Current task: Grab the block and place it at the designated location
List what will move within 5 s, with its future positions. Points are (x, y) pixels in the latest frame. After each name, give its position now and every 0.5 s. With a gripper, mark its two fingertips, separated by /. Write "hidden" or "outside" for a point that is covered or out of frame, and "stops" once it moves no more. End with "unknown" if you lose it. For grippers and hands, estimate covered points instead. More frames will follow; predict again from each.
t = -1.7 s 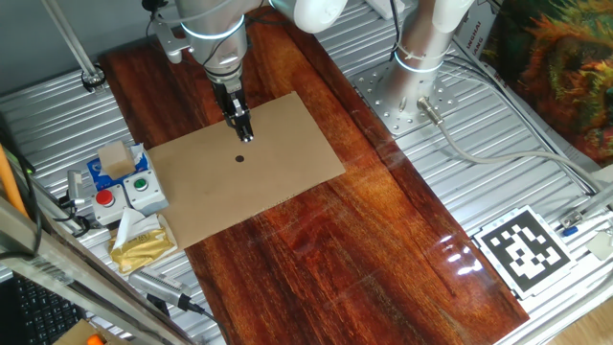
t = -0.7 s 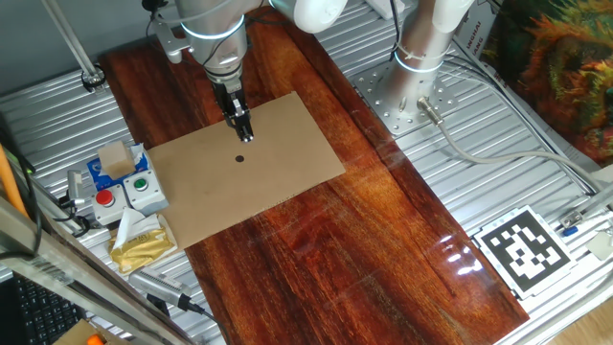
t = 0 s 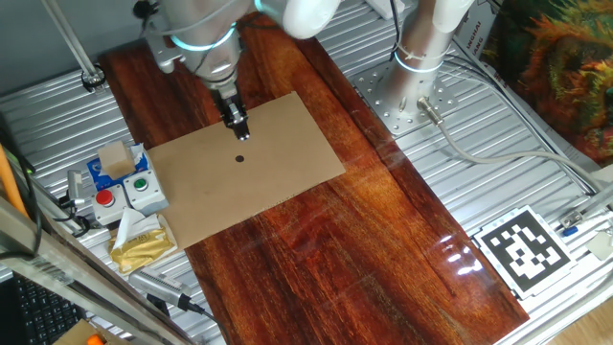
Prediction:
black two-finger gripper: (244, 139)/(239, 129) (241, 129)/(237, 123) (225, 128)/(222, 122) (207, 128)/(203, 122) (172, 130)/(169, 123) (150, 134)/(146, 126) (132, 138)/(130, 130) (116, 144)/(116, 134) (112, 143)/(113, 133) (116, 143)/(115, 133) (119, 143)/(116, 133)

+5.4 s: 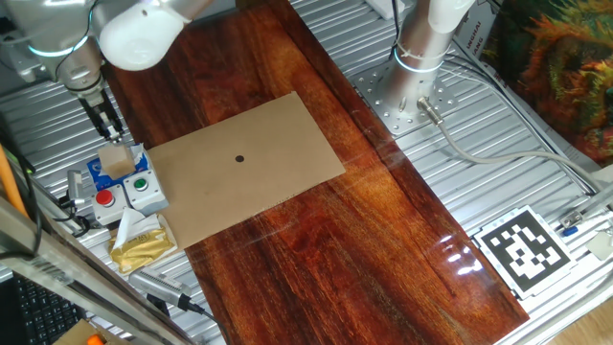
black two-finger gripper: (117, 142)/(114, 132) (122, 150)/(118, 139) (125, 155)/(121, 143) (125, 157)/(121, 145) (125, 157)/(121, 145) (125, 157)/(121, 145) (128, 159)/(123, 146) (140, 166)/(135, 153) (138, 163)/(133, 150) stops

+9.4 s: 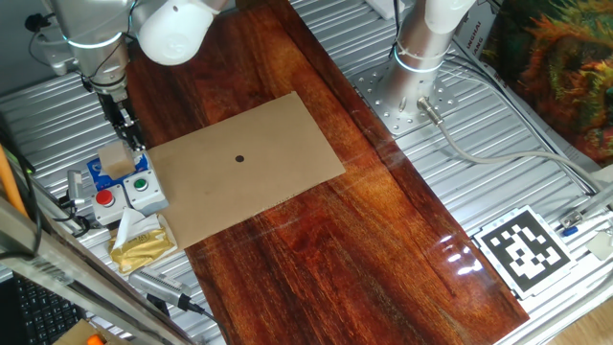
black two-finger gripper: (140, 151)/(135, 139) (135, 155)/(131, 142) (131, 158)/(127, 145) (126, 162)/(122, 148) (120, 165)/(117, 150) (114, 169)/(111, 153) stops

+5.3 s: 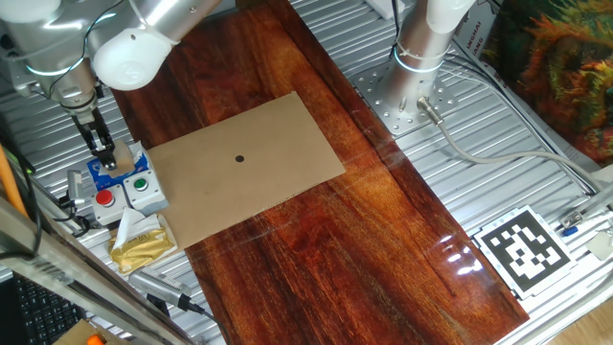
wooden block: (117, 158) (113, 160) (112, 159) (115, 155) (136, 143) (166, 141) (184, 143) (206, 143) (230, 145) (233, 146) (237, 147)
black two-finger gripper: (112, 169)/(108, 155) (107, 171)/(103, 157) (106, 169)/(102, 156) (108, 164)/(105, 151) (130, 151)/(126, 139) (161, 149)/(157, 136) (179, 150)/(175, 138) (202, 150)/(199, 138) (226, 152)/(222, 140) (230, 153)/(227, 141) (235, 154)/(231, 142)

